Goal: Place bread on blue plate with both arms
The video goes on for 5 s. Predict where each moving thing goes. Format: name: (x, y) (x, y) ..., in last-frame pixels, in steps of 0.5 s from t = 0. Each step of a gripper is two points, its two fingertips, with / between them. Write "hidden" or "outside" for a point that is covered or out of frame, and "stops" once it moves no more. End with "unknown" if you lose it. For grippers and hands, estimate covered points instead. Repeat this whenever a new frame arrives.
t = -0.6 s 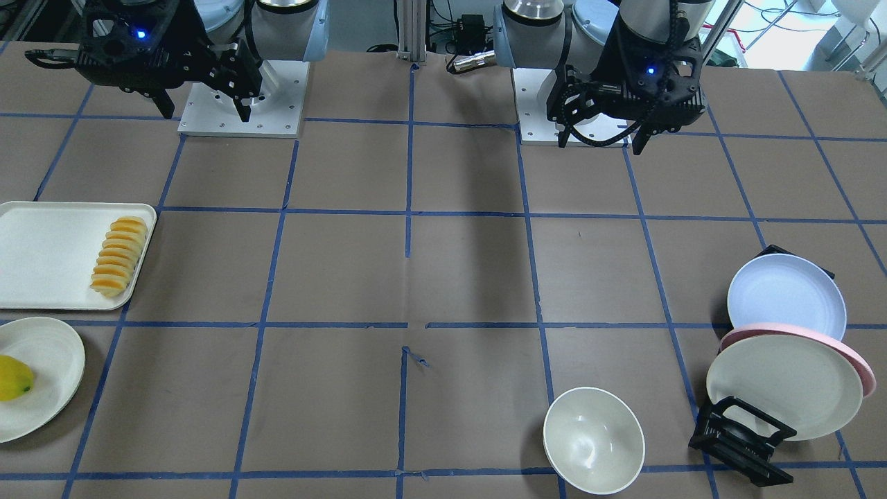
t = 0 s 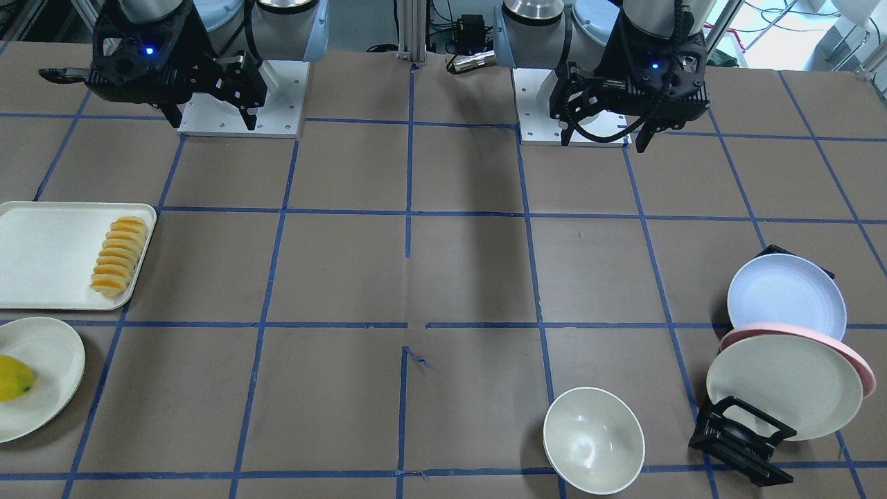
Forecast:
yellow ridged bread loaf: (119, 255) (119, 255) (119, 255) (119, 255) (119, 255) (119, 255) (119, 256) (118, 257) (115, 255) (102, 242) (123, 234)
blue plate: (787, 301) (787, 301) (787, 301) (787, 301) (787, 301) (787, 301) (791, 302) (796, 304) (803, 298) (820, 263) (761, 252)
pink plate: (797, 374) (797, 374) (797, 374) (797, 374) (797, 374) (797, 374) (791, 371) (782, 366) (775, 362) stops
cream plate: (784, 387) (784, 387) (784, 387) (784, 387) (784, 387) (784, 387) (777, 384) (767, 379) (759, 376) stops
robot's left gripper: (637, 148)/(569, 142) (743, 160)/(680, 169) (810, 189)/(768, 210) (830, 214)/(798, 240) (836, 236)/(809, 263) (821, 256)/(805, 272) (814, 265)/(807, 272) (816, 272)/(815, 274) (833, 275)/(833, 275) (863, 246)/(863, 246) (849, 177)/(849, 177)
robot's right gripper: (251, 126)/(183, 124) (204, 161)/(140, 154) (106, 220)/(45, 217) (91, 241)/(37, 237) (108, 255)/(58, 251) (120, 260)/(72, 256) (128, 261)/(83, 258) (130, 263)/(96, 260) (117, 263)/(105, 262) (97, 251)/(91, 250) (107, 236)/(102, 235)

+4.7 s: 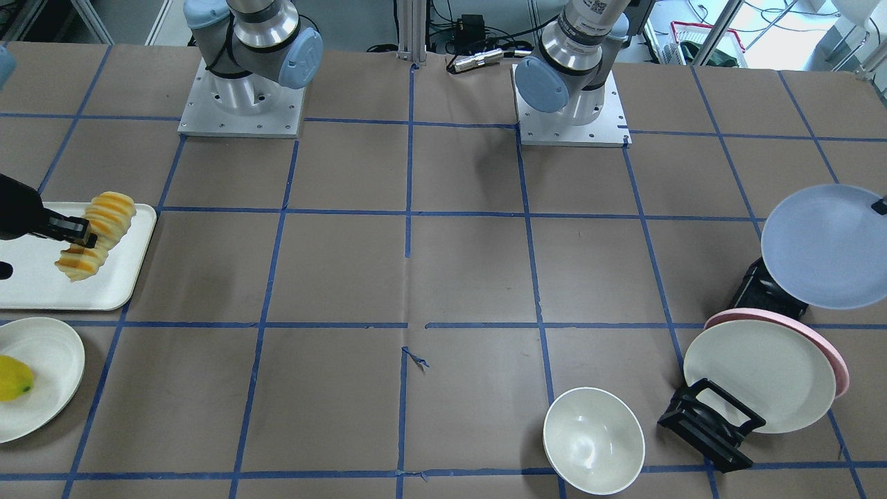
yellow ridged bread loaf: (96, 236) (148, 232) (200, 229) (252, 226) (293, 241) (333, 258) (375, 273) (427, 280) stops
blue plate: (827, 247) (703, 257) (579, 267) (454, 277) (437, 282) (427, 288) (419, 292) stops
robot's left gripper: (875, 213)/(875, 213) (781, 158)/(781, 158) (617, 208)/(617, 208) (500, 255)/(500, 255) (466, 263)/(466, 263) (480, 270)/(463, 274) (525, 261)/(479, 270) (577, 224)/(519, 222) (609, 179)/(541, 171) (645, 147)/(577, 143) (646, 154)/(579, 151)
robot's right gripper: (94, 242)/(88, 241) (135, 237)/(131, 236) (204, 234)/(199, 232) (248, 233)/(244, 231) (281, 243)/(276, 241) (324, 259)/(320, 257) (377, 280)/(373, 279) (423, 282)/(419, 282) (429, 277)/(419, 277) (444, 284)/(400, 284) (382, 283)/(325, 282)

